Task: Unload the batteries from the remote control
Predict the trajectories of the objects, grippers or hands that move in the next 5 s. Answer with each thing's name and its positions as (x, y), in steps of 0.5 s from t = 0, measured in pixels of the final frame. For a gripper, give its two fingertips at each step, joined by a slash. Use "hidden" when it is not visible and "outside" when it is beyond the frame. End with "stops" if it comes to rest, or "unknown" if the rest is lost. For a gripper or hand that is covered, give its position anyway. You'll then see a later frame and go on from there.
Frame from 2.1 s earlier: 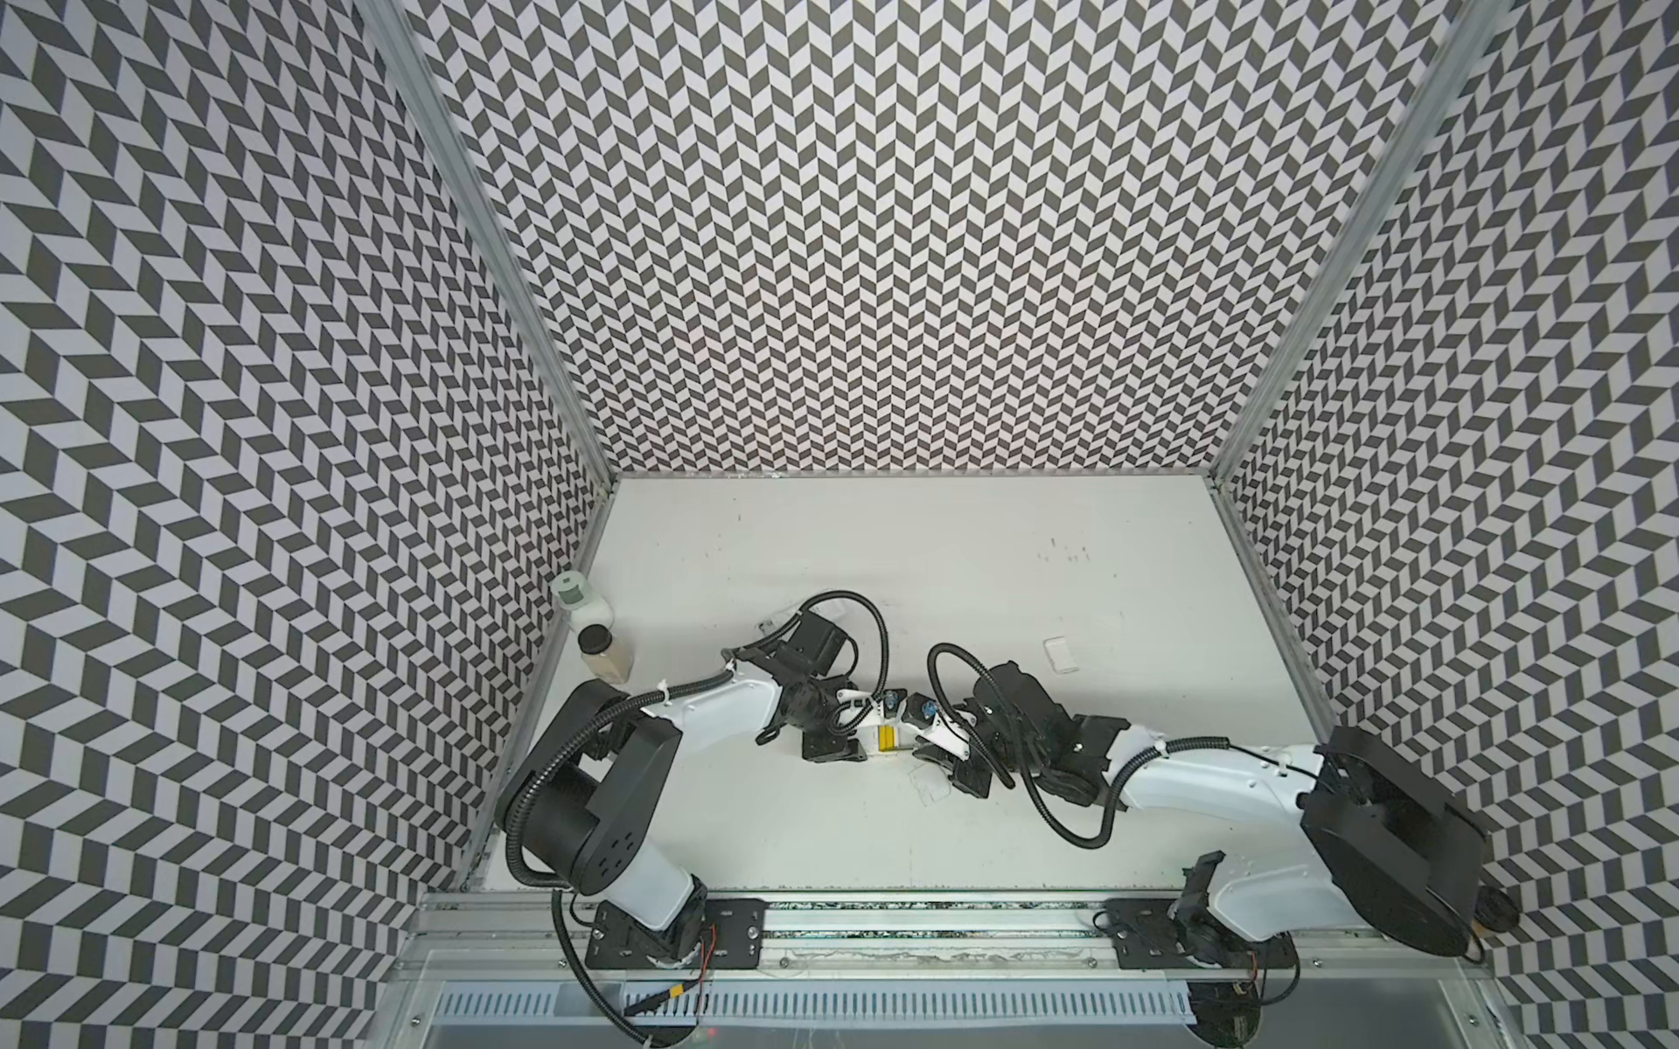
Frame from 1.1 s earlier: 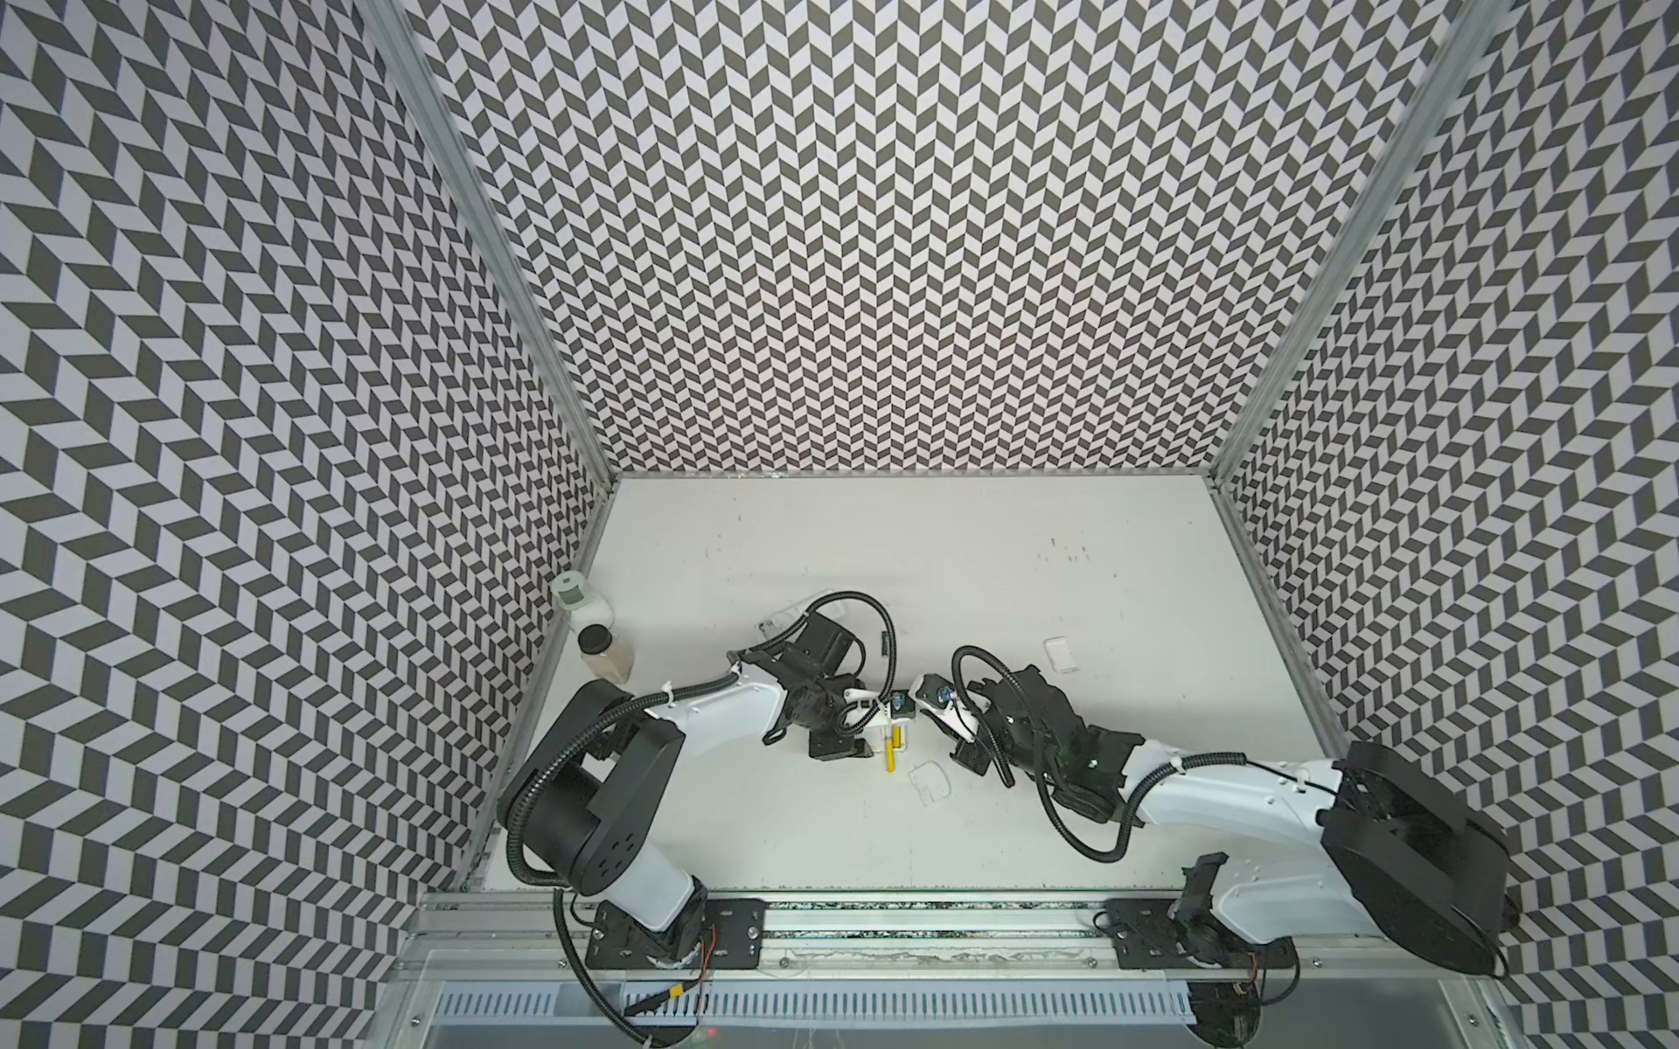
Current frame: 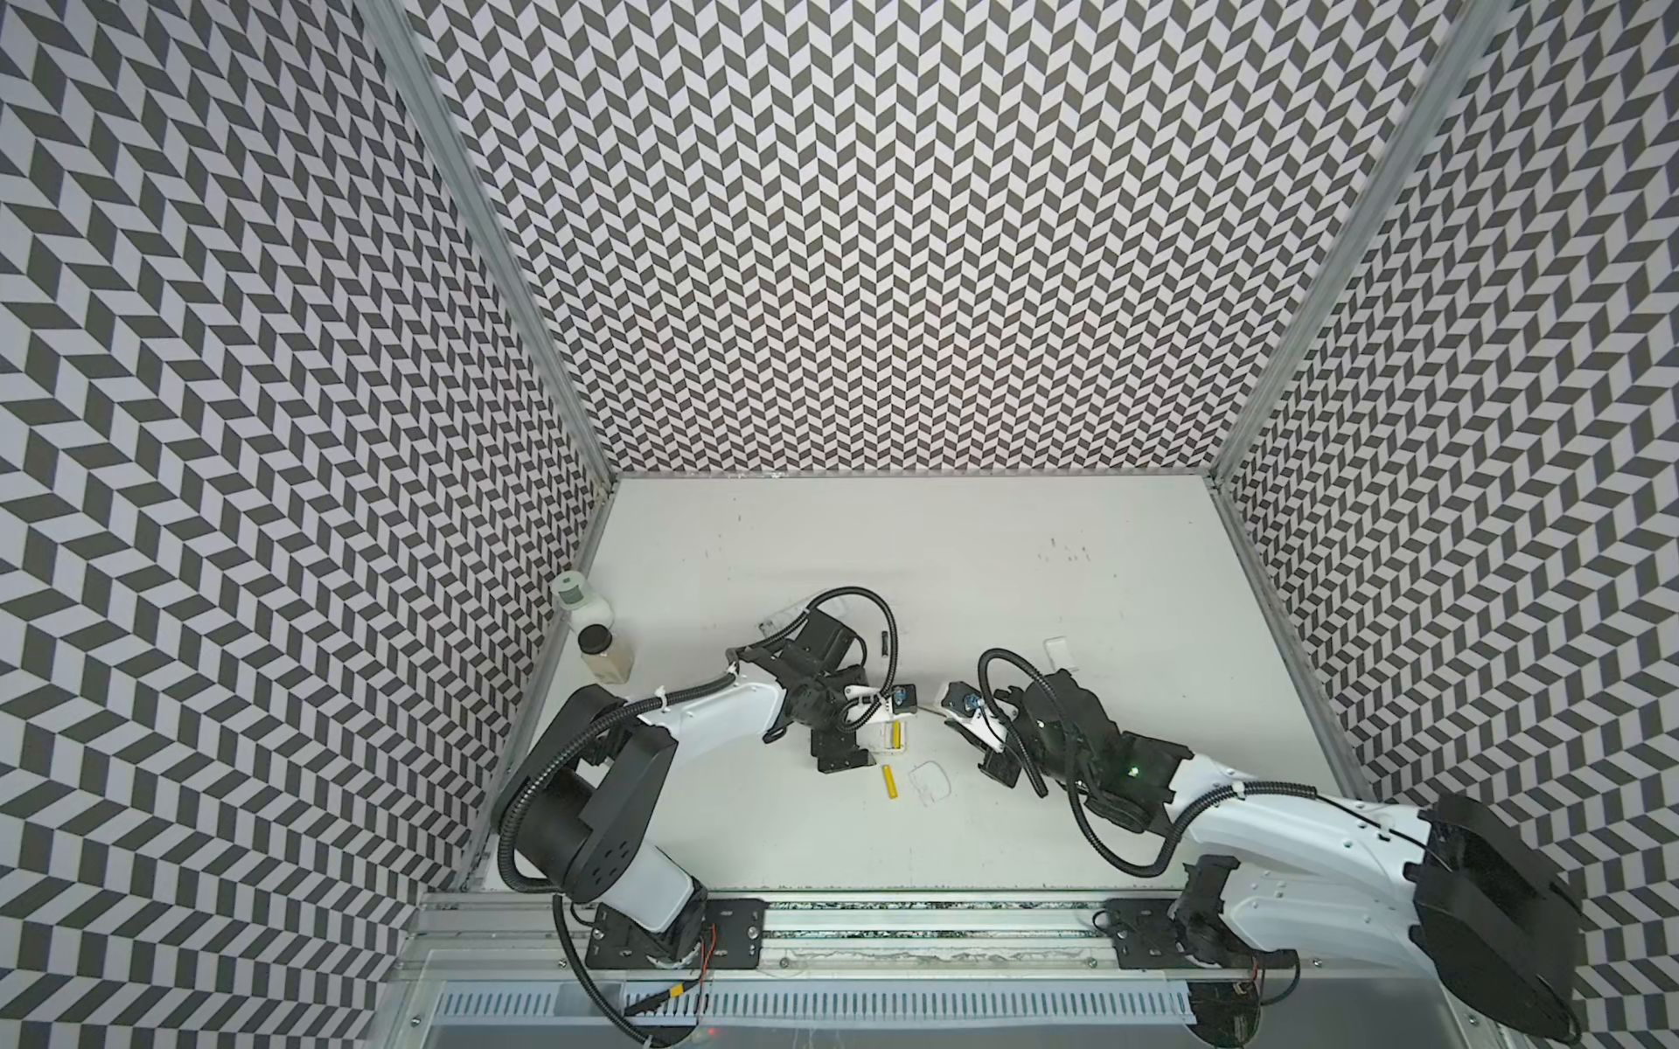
yellow battery: (897, 737) (894, 729) (889, 718) (867, 706) (829, 693) (817, 702) (807, 712) (801, 719) stops
clear-handled screwdriver: (958, 726) (941, 735) (933, 736) (913, 725) (883, 702) (897, 695) (915, 689) (938, 687) (959, 688) stops
robot's left gripper: (869, 702)/(872, 762) (821, 642)/(843, 704) (791, 610)/(825, 664) (782, 614)/(818, 668) (781, 613)/(817, 666) (790, 616)/(825, 669) (814, 619)/(832, 683) (810, 662)/(806, 726) (808, 694)/(799, 743) (812, 707)/(807, 739) (816, 709)/(813, 741)
robot's right gripper: (947, 723)/(952, 712) (936, 769)/(939, 758) (928, 756)/(930, 745) (912, 724)/(915, 714) (876, 698)/(879, 688) (848, 703)/(850, 693) (878, 692)/(881, 682) (938, 691)/(943, 681) (954, 694)/(959, 683) stops

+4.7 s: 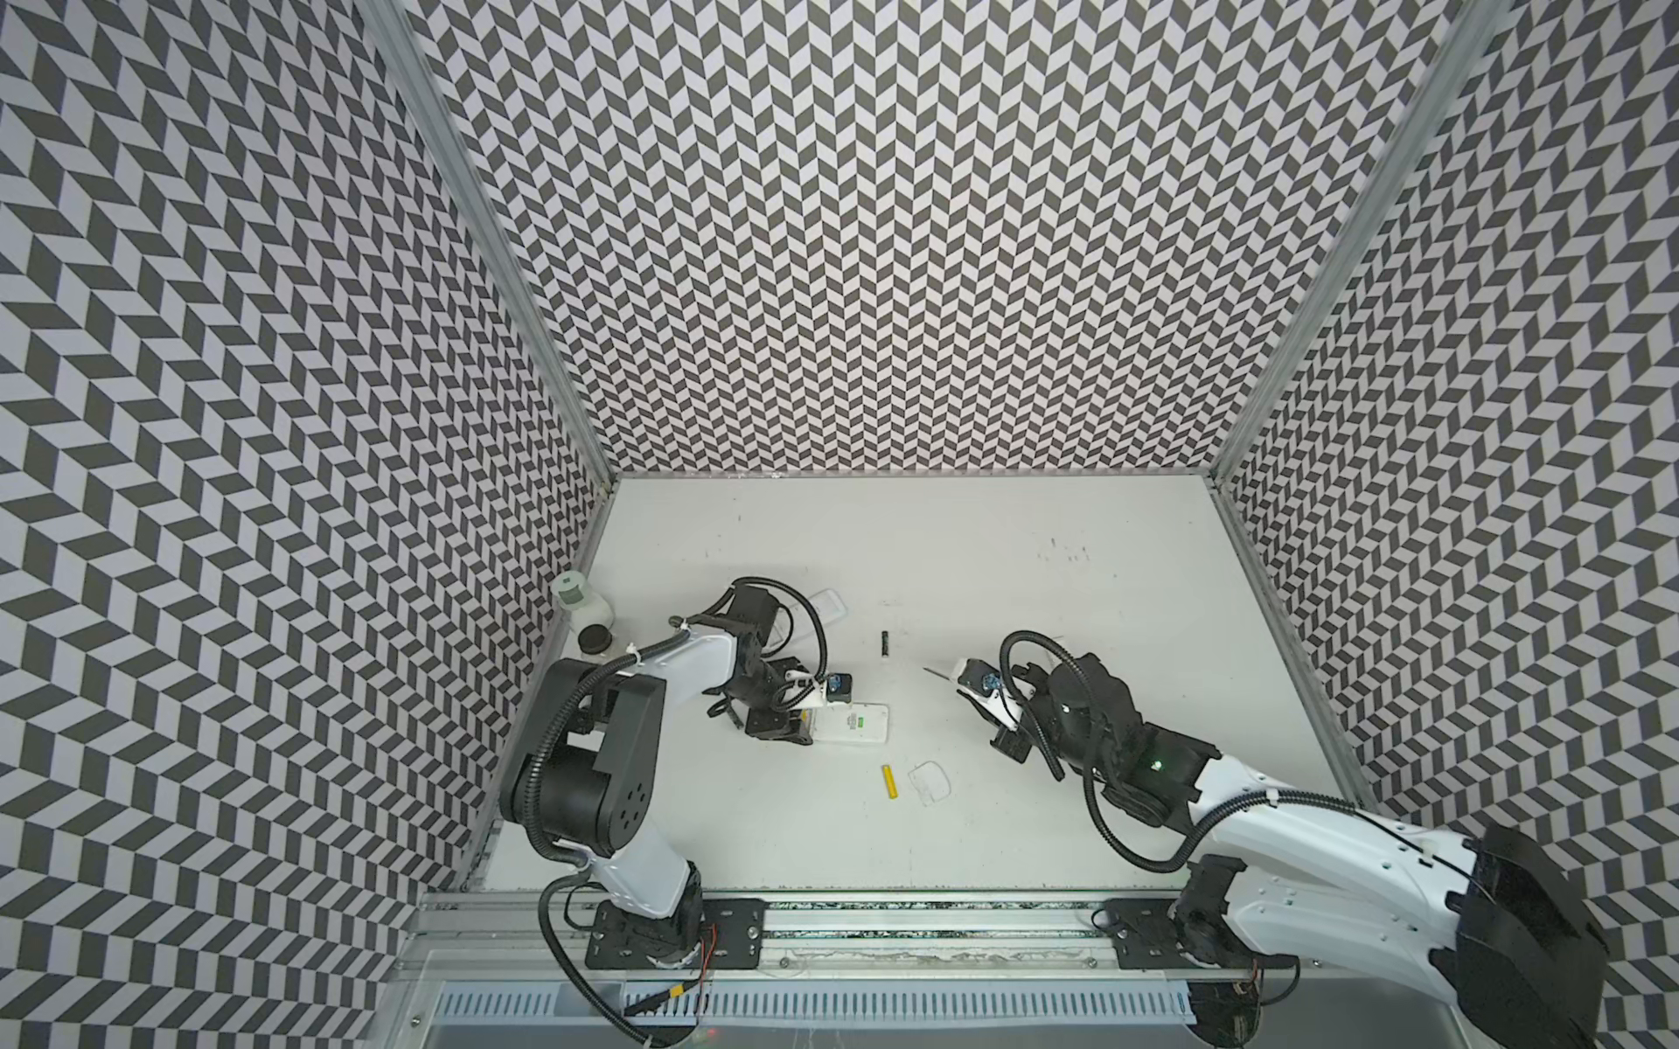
clear-handled screwdriver: (965, 687) (953, 697) (937, 703) (921, 705) (913, 708) (897, 719) (876, 730) stops
robot's right gripper: (960, 690)/(965, 679) (954, 706)/(958, 695) (938, 714)/(940, 702) (921, 716)/(922, 704) (913, 720)/(914, 708) (898, 731)/(898, 719) (871, 740)/(869, 728) (867, 744)/(864, 734) (867, 736)/(863, 727) (859, 740)/(855, 731) (855, 741)/(851, 732)

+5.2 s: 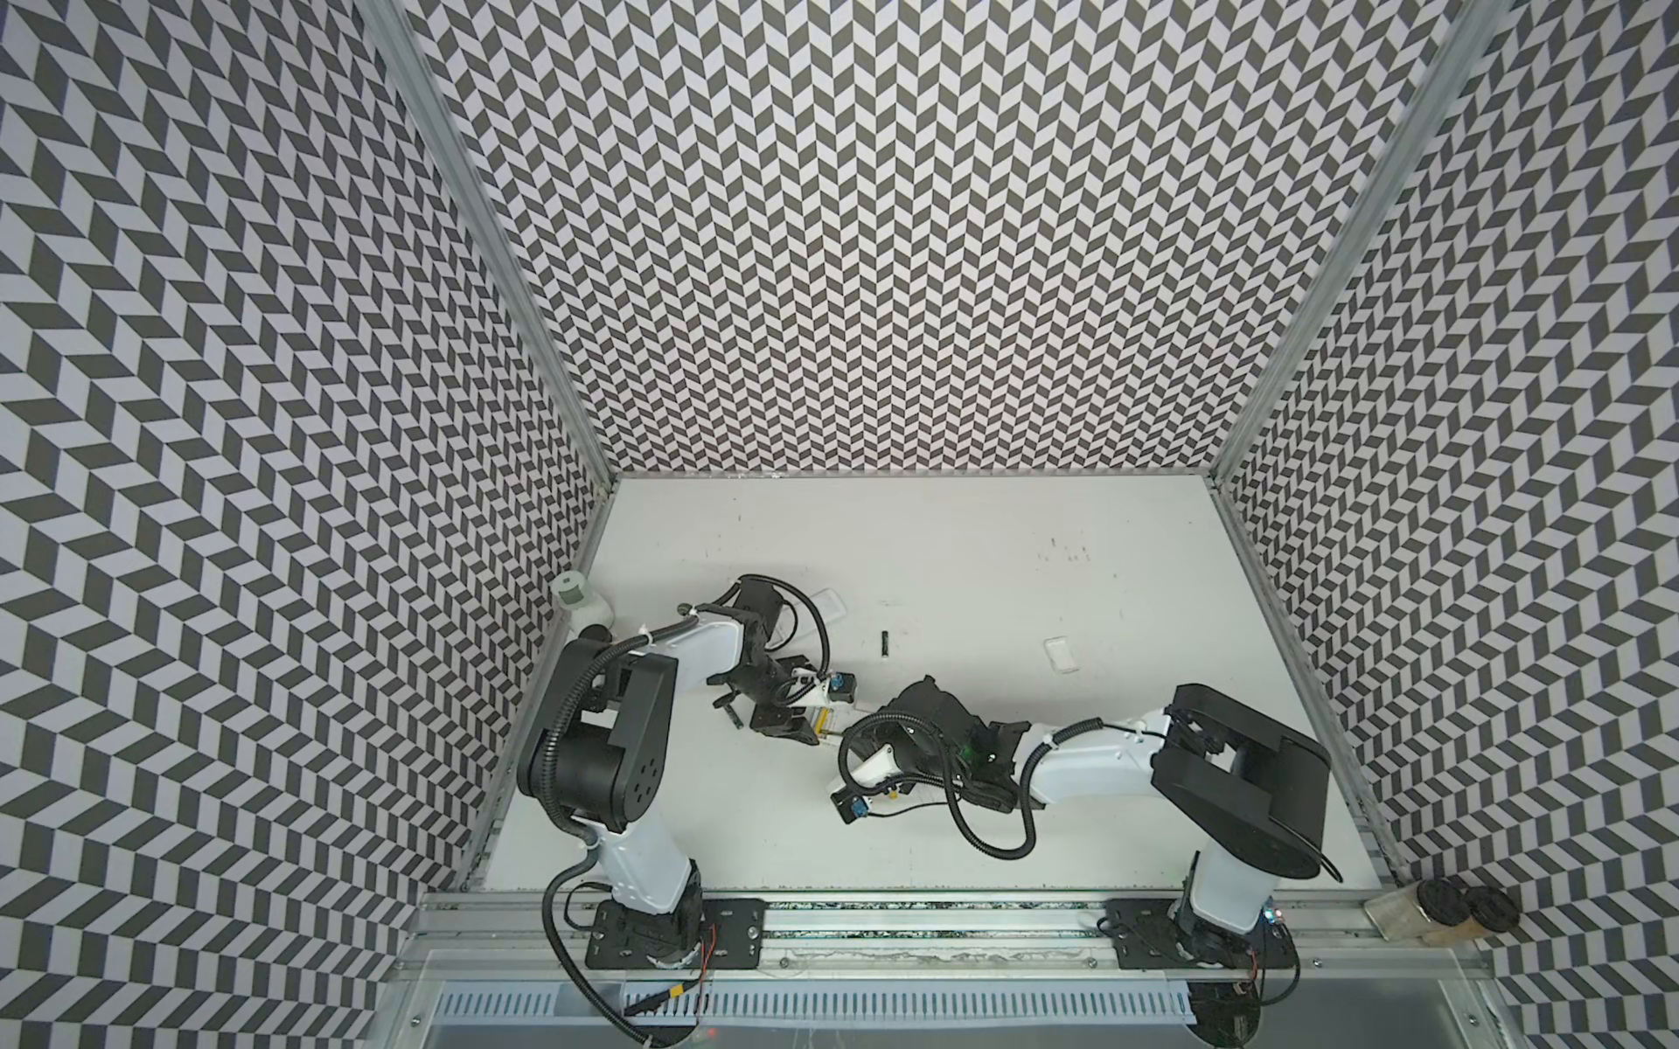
yellow battery: (821, 721) hidden hidden hidden hidden hidden hidden (690, 627) hidden hidden hidden
clear-handled screwdriver: (863, 734) (865, 729) (867, 724) (886, 716) (928, 702) (939, 697) (953, 681) (993, 645) stops
robot's left gripper: (824, 708)/(816, 739) (824, 707)/(816, 740) (824, 701)/(816, 742) (722, 596)/(748, 635) (696, 615)/(727, 638) (684, 626)/(712, 645) (683, 618)/(718, 642) (721, 504)/(773, 536) (740, 544)/(797, 563) stops
robot's right gripper: (849, 743)/(845, 735) (854, 740)/(852, 730) (853, 740)/(852, 729) (886, 720)/(887, 709) (934, 711)/(936, 700) (939, 706)/(942, 695) (952, 689)/(956, 678) (983, 629)/(992, 623) stops

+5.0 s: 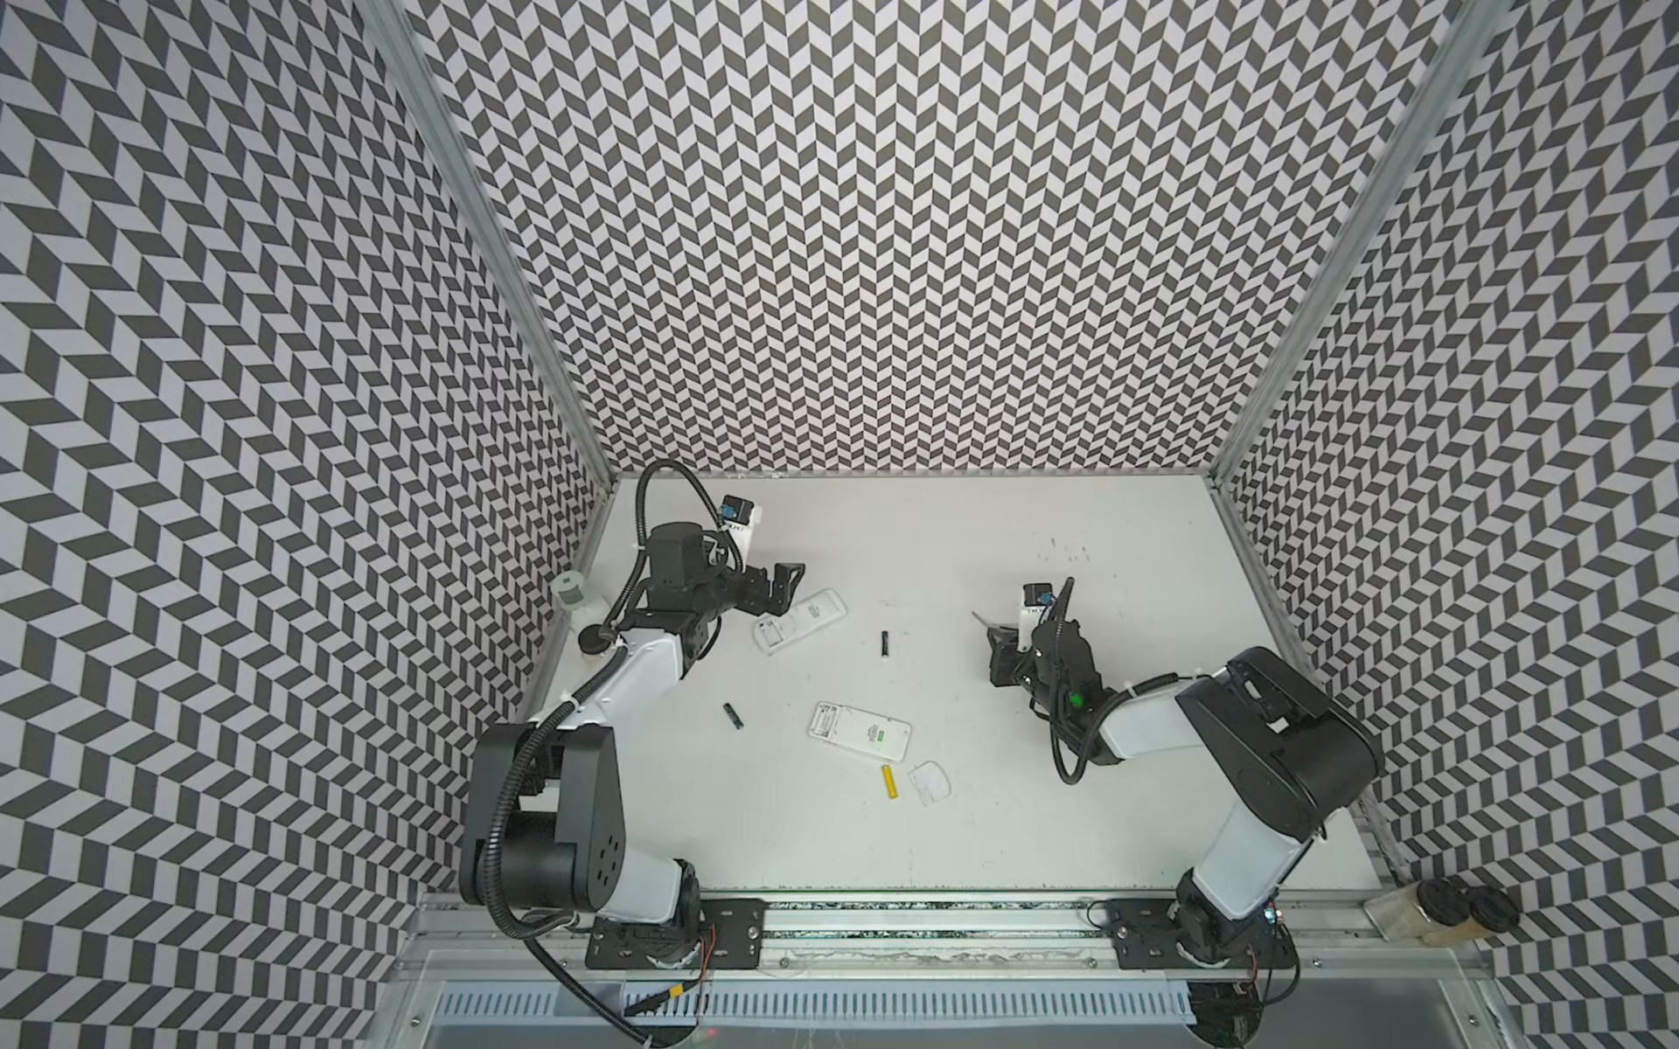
robot's left gripper: (746, 549)/(800, 566) (740, 547)/(795, 564) (736, 542)/(791, 560) (734, 544)/(789, 563) (726, 539)/(783, 562) (720, 529)/(778, 555) (729, 591)/(785, 616) (717, 585)/(778, 603) (709, 585)/(771, 601) (692, 597)/(756, 608) (692, 597)/(756, 608)
robot's right gripper: (992, 631)/(1001, 631) (992, 648)/(1008, 647) (997, 616)/(1020, 614) (1028, 583)/(1080, 577) (1053, 582)/(1125, 576) (1073, 577)/(1146, 576) (1082, 588)/(1154, 590) (1086, 597)/(1159, 601) (1086, 595)/(1159, 599) (1078, 598)/(1150, 599) (1095, 612)/(1167, 617)

